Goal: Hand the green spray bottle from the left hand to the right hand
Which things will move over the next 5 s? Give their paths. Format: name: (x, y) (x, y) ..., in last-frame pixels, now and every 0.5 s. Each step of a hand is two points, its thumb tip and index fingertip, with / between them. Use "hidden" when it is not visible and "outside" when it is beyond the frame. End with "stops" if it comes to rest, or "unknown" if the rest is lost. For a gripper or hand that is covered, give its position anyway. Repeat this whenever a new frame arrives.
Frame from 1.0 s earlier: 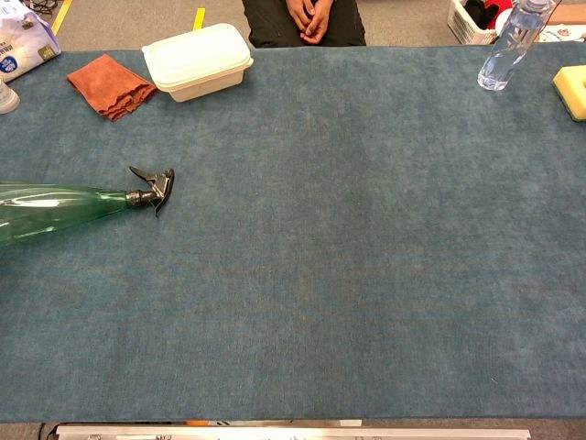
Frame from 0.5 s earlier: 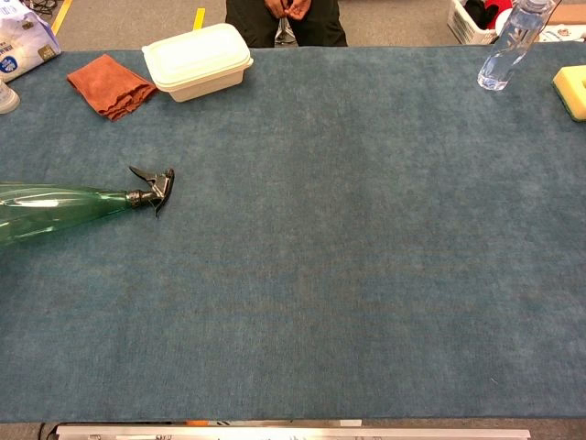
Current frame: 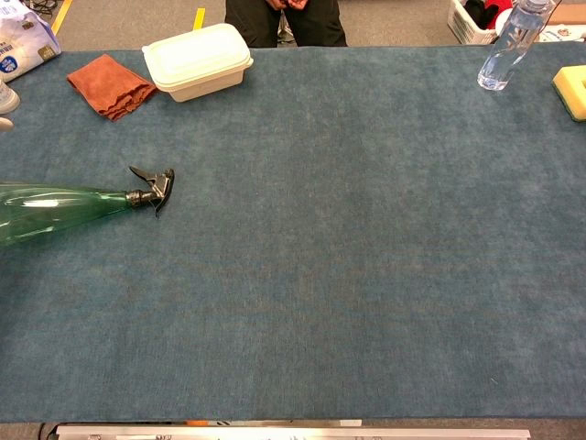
green spray bottle: (73, 206) (73, 206) (73, 206) (77, 198) (99, 170) (146, 148) (179, 127) (194, 116) (201, 118) (200, 113) (199, 111)
left robot hand: (0, 225)/(12, 126) (20, 240)/(45, 157) (21, 245)/(44, 171) (38, 238)/(52, 176) (78, 217)/(87, 148) (127, 207)/(139, 135) (163, 191)/(179, 126) (186, 181)/(197, 116) (195, 184)/(205, 122) (199, 179)/(210, 121) (202, 177)/(211, 120)
right robot hand: outside outside outside outside outside (501, 130)/(501, 36) (398, 131)/(404, 38) (309, 110)/(329, 32) (256, 77)/(289, 9) (216, 52)/(253, 0) (201, 27)/(230, 0)
human hand on the right: (290, 1)/(290, 6) (290, 2)/(287, 8) (279, 3)/(273, 8) (276, 6)/(272, 12) (280, 5)/(274, 12) (280, 5)/(275, 11) outside outside outside outside outside

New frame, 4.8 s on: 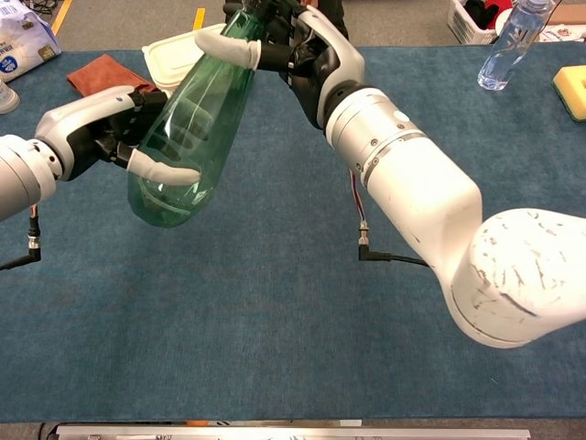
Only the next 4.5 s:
green spray bottle: (198, 110) (202, 112) (203, 111) (203, 107) (209, 102) (219, 96) (288, 81) (325, 80) (357, 84) (378, 92)
left robot hand: (200, 176)/(211, 120) (205, 177)/(211, 120) (208, 174)/(213, 117) (209, 168)/(214, 112) (209, 167)/(213, 108) (203, 165)/(216, 94) (191, 172)/(211, 87) (173, 171)/(196, 77) (152, 184)/(181, 81) (144, 187)/(176, 81)
right robot hand: (196, 38)/(233, 0) (208, 11)/(225, 0) (217, 0)/(225, 0) (225, 0)/(231, 0) (240, 0)/(245, 0) (267, 0)/(270, 0) (307, 0)/(304, 0) (340, 0)/(335, 0) (371, 0)/(363, 0) (385, 0)/(379, 0)

